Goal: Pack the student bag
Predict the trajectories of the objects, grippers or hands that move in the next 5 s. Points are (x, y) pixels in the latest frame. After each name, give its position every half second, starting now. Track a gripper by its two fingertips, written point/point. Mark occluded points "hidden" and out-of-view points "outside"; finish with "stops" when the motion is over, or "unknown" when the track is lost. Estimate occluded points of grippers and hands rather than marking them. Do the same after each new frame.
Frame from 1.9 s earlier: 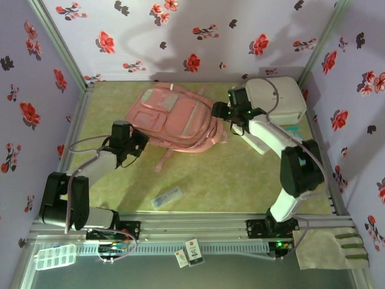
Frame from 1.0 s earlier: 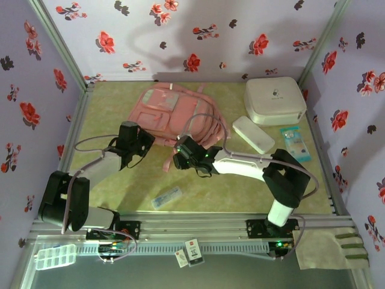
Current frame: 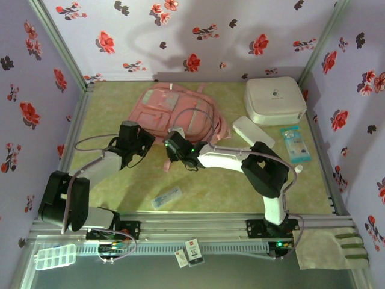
pink backpack: (177, 116) (178, 116) (179, 116) (179, 116) (179, 116) (179, 116) (176, 116) (167, 115) (163, 115) stops
robot's left gripper: (154, 138)/(154, 138) (154, 138)/(154, 137) (154, 139)/(154, 139) (154, 139)/(154, 139) (154, 139)/(154, 139) (154, 140)/(154, 139) (151, 140)/(152, 139) (135, 136)/(143, 126) (147, 151)/(152, 139) (153, 145)/(153, 143) (152, 144)/(153, 143)
robot's right gripper: (173, 149)/(176, 148) (176, 148)/(177, 148) (205, 150)/(206, 150) (204, 149)/(208, 148) (206, 149)/(207, 148) (216, 144)/(216, 144) (215, 143)/(215, 143) (181, 145)/(181, 145) (171, 147)/(171, 147) (177, 149)/(177, 149) (208, 139)/(209, 139)

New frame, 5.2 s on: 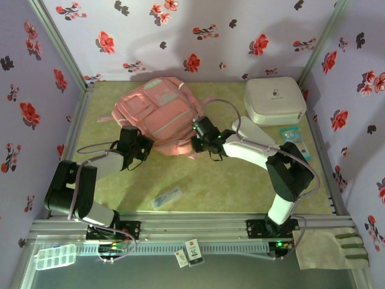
pink backpack: (161, 115) (161, 115) (161, 115) (161, 115) (162, 116) (162, 116) (162, 116) (166, 118) (178, 124) (175, 121) (176, 120)
robot's left gripper: (153, 144)/(153, 143) (154, 143)/(154, 142) (154, 143)/(154, 142) (154, 143)/(155, 142) (155, 143)/(156, 142) (154, 144)/(155, 143) (154, 144)/(154, 143) (156, 147)/(156, 146) (142, 137)/(148, 132) (141, 154)/(149, 144) (154, 154)/(159, 146)
robot's right gripper: (195, 143)/(200, 142) (176, 146)/(184, 144) (175, 146)/(183, 144) (179, 145)/(181, 144) (185, 144)/(188, 143) (198, 139)/(202, 138) (201, 137)/(202, 137) (207, 145)/(207, 145) (183, 160)/(183, 160) (174, 156)/(174, 156) (174, 156)/(174, 156)

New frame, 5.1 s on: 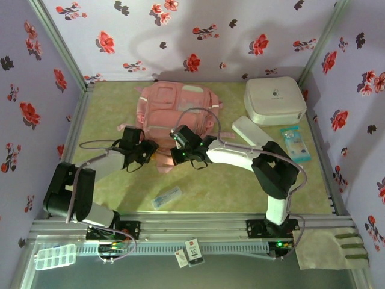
robot's left gripper: (154, 153)/(158, 148) (155, 150)/(155, 150) (155, 149)/(155, 149) (151, 149)/(152, 149) (153, 148)/(153, 148) (156, 148)/(157, 147) (155, 146)/(155, 146) (151, 148)/(151, 148) (144, 156)/(148, 152) (147, 135)/(168, 133) (166, 130)/(181, 144)
robot's right gripper: (175, 156)/(175, 155) (194, 151)/(194, 151) (195, 147)/(196, 147) (189, 151)/(189, 151) (191, 153)/(191, 153) (186, 157)/(187, 156) (208, 147)/(208, 147) (217, 135)/(218, 135) (218, 129)/(223, 129) (222, 122)/(240, 123) (227, 121)/(246, 123)

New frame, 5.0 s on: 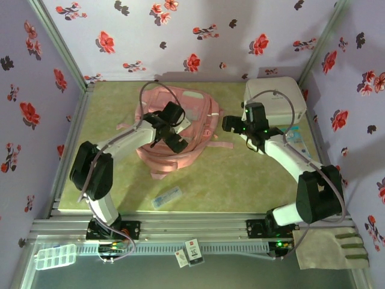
pink backpack: (177, 127) (177, 127) (176, 126) (174, 125) (172, 125) (169, 128) stops
robot's left gripper: (166, 130)/(181, 145) (170, 133)/(179, 150) (174, 133)/(178, 139) (174, 132)/(174, 132) (166, 131)/(166, 131) stops
robot's right gripper: (227, 121)/(246, 123) (229, 121)/(247, 123) (228, 121)/(246, 124) (220, 122)/(237, 125) (201, 113)/(213, 115) (191, 118)/(201, 119) (190, 124)/(198, 124) (194, 126)/(198, 125) (193, 125)/(202, 124) (196, 116)/(205, 119) (196, 115)/(204, 117)

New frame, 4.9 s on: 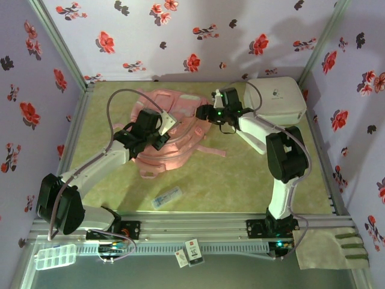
pink backpack: (168, 129) (168, 129) (169, 129) (169, 128) (171, 127) (176, 126) (178, 125) (178, 125) (177, 125) (175, 125) (173, 125)
robot's left gripper: (164, 131)/(164, 131) (164, 131)/(164, 131) (164, 131)/(164, 131) (165, 131)/(165, 131) (169, 129)/(169, 129) (180, 126)/(180, 126) (187, 122)/(187, 122) (184, 122)/(184, 122) (184, 123)/(184, 123) (170, 118)/(182, 121) (179, 139)/(190, 139)
robot's right gripper: (197, 114)/(205, 117) (197, 115)/(202, 116) (195, 113)/(199, 114) (196, 116)/(197, 116) (193, 123)/(193, 123) (190, 130)/(191, 130) (196, 130)/(202, 130) (198, 112)/(206, 119) (195, 111)/(203, 121) (188, 113)/(193, 120) (184, 115)/(186, 118)

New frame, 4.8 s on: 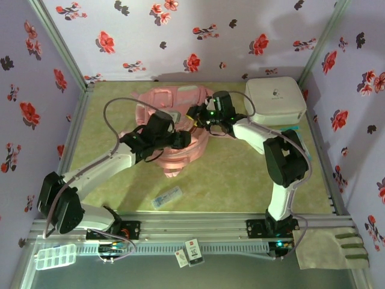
robot's left gripper: (176, 135)/(188, 136) (179, 140)/(185, 139) (180, 141)/(186, 140) (180, 140)/(183, 140) (176, 143)/(177, 142) (165, 145)/(168, 144) (164, 147)/(167, 146) (158, 146)/(159, 146) (159, 145)/(160, 145) (178, 145)/(178, 145) (168, 145)/(168, 145)
robot's right gripper: (185, 115)/(188, 118) (184, 115)/(186, 118) (183, 115)/(186, 118) (183, 116)/(185, 119) (185, 117)/(186, 119) (186, 117)/(187, 119) (186, 116)/(188, 118) (190, 118)/(191, 120) (195, 115)/(198, 122) (194, 124)/(197, 132) (197, 124)/(197, 126)

